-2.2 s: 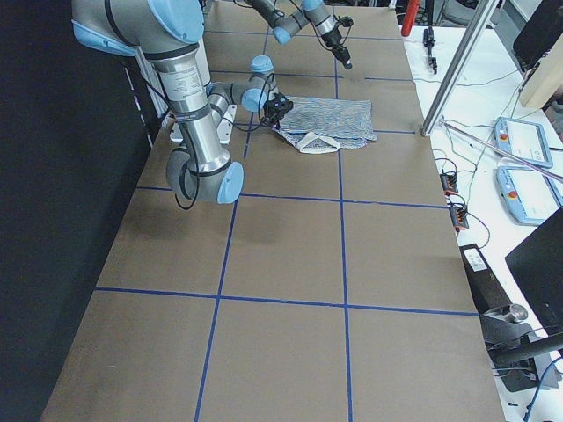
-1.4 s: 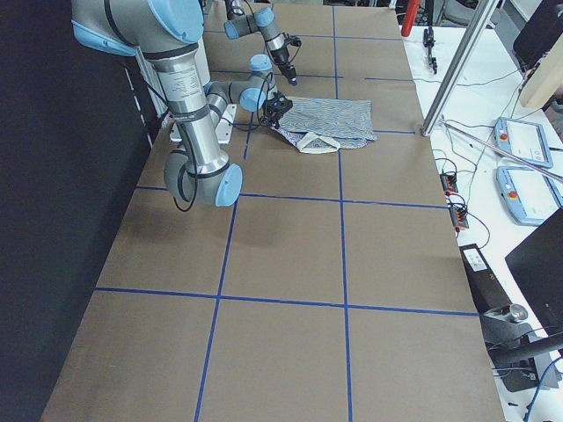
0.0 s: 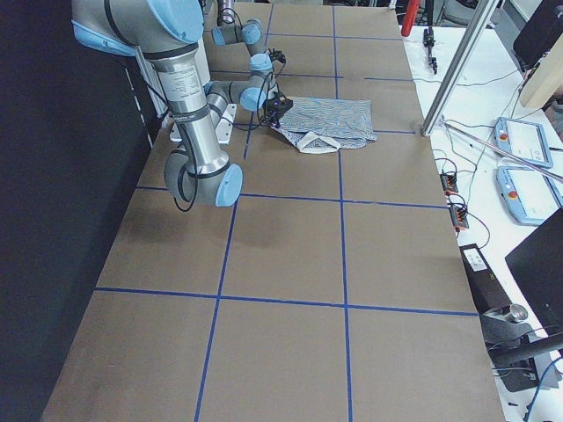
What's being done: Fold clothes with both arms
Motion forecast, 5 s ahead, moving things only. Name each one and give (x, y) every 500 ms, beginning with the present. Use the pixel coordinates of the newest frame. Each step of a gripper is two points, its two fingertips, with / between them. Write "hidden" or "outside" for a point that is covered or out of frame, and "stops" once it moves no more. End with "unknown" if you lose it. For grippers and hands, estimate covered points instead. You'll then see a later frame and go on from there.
striped shirt with white collar: (324, 123) (324, 123) (322, 123) (315, 124) (309, 125) (315, 126) (323, 127) (332, 127) stops
robot's left gripper: (276, 97)/(278, 99) (274, 97)/(276, 100) (274, 100)/(274, 100) (274, 97)/(274, 97) (272, 78)/(272, 78) (301, 72)/(301, 72) (325, 80)/(325, 80) (348, 91)/(349, 92) (352, 82)/(357, 90) (356, 50)/(355, 59) (363, 2)/(357, 12)
robot's right gripper: (278, 127)/(277, 128) (278, 127)/(277, 127) (278, 127)/(277, 128) (277, 127)/(276, 128) (267, 119)/(266, 120) (299, 114)/(298, 114) (330, 120)/(330, 120) (360, 130)/(358, 132) (376, 126)/(366, 139) (378, 153)/(371, 171) (386, 206)/(387, 231)

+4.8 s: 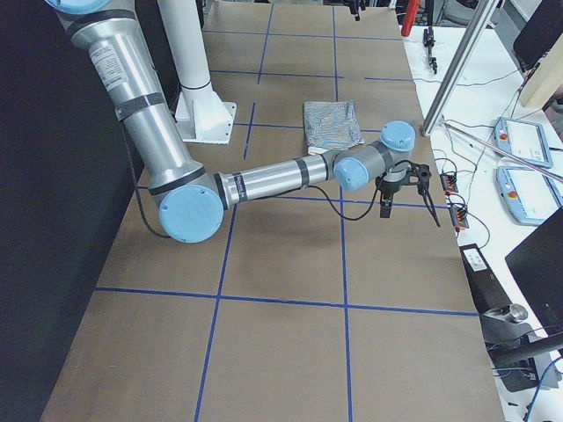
robot's left gripper: (362, 16)/(357, 26) outside outside outside outside/(315, 1) outside/(313, 6) outside/(315, 6) outside/(318, 4) outside/(313, 3) stops
robot's right gripper: (385, 189)/(383, 212) (375, 240)/(381, 269) (343, 257)/(347, 288) (335, 259)/(339, 290) (332, 258)/(334, 290) (331, 258)/(334, 289) (331, 258)/(334, 289) (332, 257)/(335, 288) (334, 254)/(337, 285) (331, 256)/(335, 286) (330, 257)/(333, 288)

